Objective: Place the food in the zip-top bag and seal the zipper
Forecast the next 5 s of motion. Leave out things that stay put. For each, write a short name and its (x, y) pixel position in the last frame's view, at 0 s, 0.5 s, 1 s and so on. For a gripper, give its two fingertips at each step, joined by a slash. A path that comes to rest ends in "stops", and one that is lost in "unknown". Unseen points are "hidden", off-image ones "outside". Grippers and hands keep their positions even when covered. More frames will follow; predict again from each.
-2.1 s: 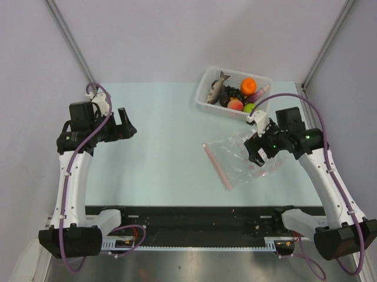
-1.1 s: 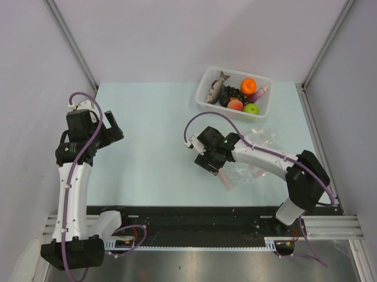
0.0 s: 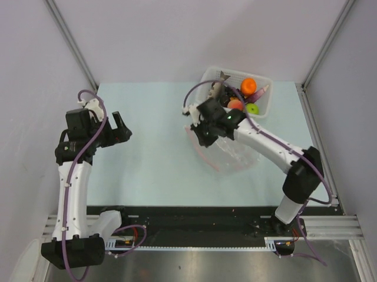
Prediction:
clear zip-top bag: (224, 147) (180, 135) (162, 152) (160, 144) (159, 142) (160, 140) (161, 136) (161, 132) (161, 128) (159, 128) (158, 129)
white plastic basket: (234, 93) (234, 93) (234, 93) (234, 93) (234, 93) (234, 93) (234, 93) (234, 93) (234, 94) (235, 95) (245, 102)
grey toy fish: (216, 89) (216, 89) (216, 89) (216, 89) (216, 89) (216, 89) (216, 89) (216, 89) hidden (216, 90) (224, 98)
orange: (249, 86) (249, 86) (249, 86) (249, 86) (249, 86) (249, 86) (249, 86) (249, 86) hidden (250, 88) (259, 95)
purple eggplant: (256, 96) (256, 96) (256, 96) (256, 96) (256, 96) (256, 96) (256, 96) (256, 96) (256, 96) hidden (266, 105)
green apple: (251, 110) hidden (251, 110) (251, 110) (251, 110) (251, 110) (251, 110) (251, 110) hidden (251, 112) (261, 119)
peach: (235, 106) hidden (235, 106) (235, 106) (235, 106) (235, 106) (235, 106) (235, 106) (235, 106) (236, 108) (245, 116)
dark red plum: (216, 85) hidden (216, 85) (216, 85) (216, 85) hidden hidden hidden hidden (217, 86) (225, 92)
robot's left gripper: (110, 138)/(130, 132) (95, 105)/(119, 103) (132, 129)/(150, 129) (157, 125)/(173, 125) (159, 121)/(173, 121) (159, 128)/(161, 128) (155, 121)/(155, 121) (156, 115)/(156, 115) (162, 111)/(162, 111) stops
robot's right gripper: (201, 144)/(201, 144) (183, 114)/(183, 114) (183, 130)/(183, 130) (180, 123)/(180, 123) (172, 124)/(172, 124) (182, 120)/(182, 120) (192, 125)/(192, 125) (196, 123)/(199, 122) (206, 101)/(218, 94) (220, 114)/(226, 110) (241, 127)/(243, 124)

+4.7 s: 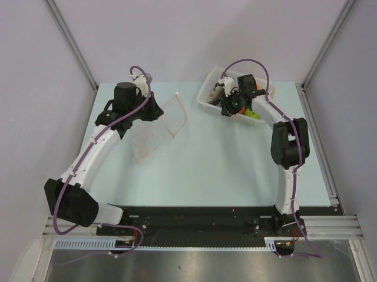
clear zip-top bag: (158, 128) (158, 129) (158, 131) (158, 131) (157, 132) (157, 131) (160, 125) (167, 118) (171, 116) (172, 116) (173, 114)
white plastic basket: (237, 96) (248, 105) (256, 110) stops
grey toy fish: (217, 91) (227, 101) (234, 107) (234, 107) (234, 107) (238, 103) (235, 78) (208, 69) (190, 83) (183, 103) (175, 120)
orange: (252, 89) (262, 98) (269, 103) (269, 103) (269, 103) (269, 103) (269, 103) hidden hidden (269, 103) hidden
purple eggplant: (259, 99) (269, 107) (276, 113) stops
green apple: (252, 113) (265, 122) (274, 127) stops
peach: (237, 109) (249, 118) (256, 125) (256, 125) (256, 125) (256, 125) (256, 125) (256, 125) hidden hidden hidden
dark red plum: (219, 86) (227, 94) (233, 100) (233, 100) (233, 100) (234, 100) (234, 100) (234, 100) hidden hidden hidden
robot's left gripper: (162, 112)/(162, 112) (163, 115)/(163, 115) (169, 115)/(169, 115) (169, 117)/(169, 117) (170, 117)/(170, 117) (170, 117)/(170, 117) (171, 113)/(171, 113) (173, 100)/(173, 100) (175, 95)/(175, 95) (173, 95)/(173, 95) (172, 92)/(172, 92)
robot's right gripper: (223, 114)/(227, 111) (244, 135)/(248, 127) (236, 95)/(250, 91) (235, 98)/(248, 100) (234, 98)/(245, 100) (240, 94)/(240, 94) (245, 57)/(245, 57) (212, 53)/(212, 53) (188, 64)/(188, 64) (185, 84)/(185, 84) (174, 99)/(187, 102)

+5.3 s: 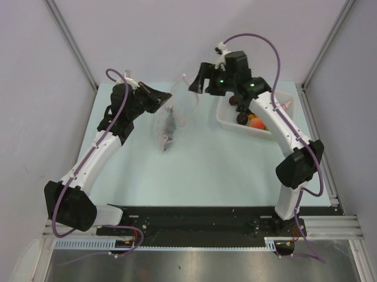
clear zip-top bag: (175, 113) (174, 113) (174, 114) (175, 114) (176, 116) (178, 122) (176, 125) (176, 129) (178, 128) stops
grey toy fish: (169, 129) (169, 129) (169, 129) (169, 129) (169, 130) (169, 133) (163, 137) (160, 140) stops
orange: hidden (269, 103) (268, 103) (267, 103) (249, 85) (195, 87) (189, 114) (186, 125) (165, 133) stops
robot's left gripper: (170, 94)/(170, 94) (171, 97)/(171, 97) (171, 99)/(171, 99) (171, 101)/(171, 101) (172, 103)/(172, 103) (176, 107)/(176, 107) (177, 111)/(177, 111) (179, 115)/(179, 115) stops
robot's right gripper: (191, 88)/(206, 90) (252, 92)/(271, 91) (262, 104)/(280, 103) (260, 103)/(275, 103) (244, 78)/(259, 75) (189, 95)/(198, 86) (184, 120)/(192, 110) (184, 131)/(192, 117) (228, 97)/(242, 86) (279, 98)/(294, 102) (276, 99)/(289, 105)

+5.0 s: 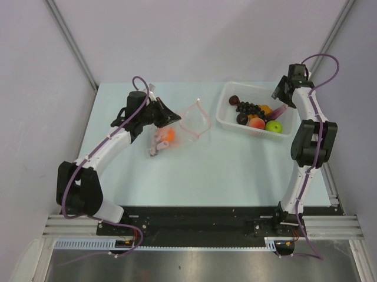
purple eggplant: (276, 113) (275, 112) (274, 106) (258, 85) (221, 82) (191, 103) (182, 128) (172, 136) (174, 139) stops
green apple: (274, 127) (274, 127) (274, 127) (274, 127) (274, 127) (274, 127) (274, 127) hidden (274, 127) (274, 127) (273, 118)
robot's left gripper: (180, 118)/(180, 118) (180, 118)/(180, 118) (180, 117)/(180, 117) (181, 115)/(181, 115) (183, 108)/(183, 108) (177, 105)/(177, 105) (176, 107)/(176, 107) (175, 108)/(175, 108) (175, 110)/(175, 110) (174, 112)/(174, 112) (174, 114)/(174, 114)
robot's right gripper: (276, 99)/(289, 105) (271, 108)/(282, 113) (272, 107)/(279, 110) (271, 66)/(278, 69) (210, 65)/(218, 64) (185, 99)/(192, 99) (177, 121)/(186, 121) (201, 98)/(215, 95) (253, 104)/(270, 97) (270, 130)/(287, 124) (268, 132)/(281, 128)

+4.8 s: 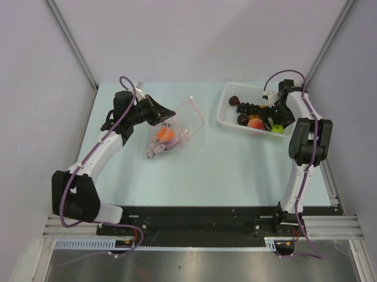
green apple: (275, 127) (269, 107) (214, 104) (184, 120) (174, 139) (171, 144) stops
peach: (256, 125) (256, 125) (256, 125) hidden (256, 125) (256, 125) (256, 125) (256, 125) (244, 101) (210, 105) (186, 128)
robot's right gripper: (267, 133)/(283, 128) (266, 117)/(279, 113) (210, 96)/(219, 89) (184, 131)/(191, 123) (182, 136)/(190, 125) (231, 100)/(245, 94) (248, 124)/(265, 121) (250, 130)/(262, 128) (251, 107)/(264, 105) (191, 108)/(199, 101) (183, 131)/(192, 125)

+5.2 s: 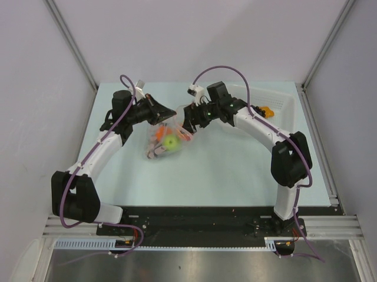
green apple: (171, 142) (167, 144) (166, 145) (167, 146) (167, 146) (167, 146) (167, 146) (166, 148) (165, 148) (163, 148) (162, 148)
peach: (185, 133) (183, 135) (183, 135) (183, 136) (183, 136) (183, 136) (183, 136) (182, 137) (181, 139) (179, 141) (178, 146)
dark grape bunch: (250, 110) (250, 110) (250, 110) (250, 111) (248, 103) (244, 91) (209, 118) (194, 118) (190, 129) (187, 132) (187, 136)
lumpy yellow-orange food piece: (262, 115) (262, 115) (262, 115) (261, 117) (261, 119) stops
robot's right gripper: (182, 131)/(192, 124) (215, 96)/(229, 91) (241, 107)/(257, 102) (244, 114)/(256, 108) (253, 110)/(254, 109) (253, 85)/(254, 85) (201, 118)/(202, 118) (192, 114)/(192, 114) (187, 127)/(187, 128) (181, 124)/(188, 123) (215, 108)/(229, 103)

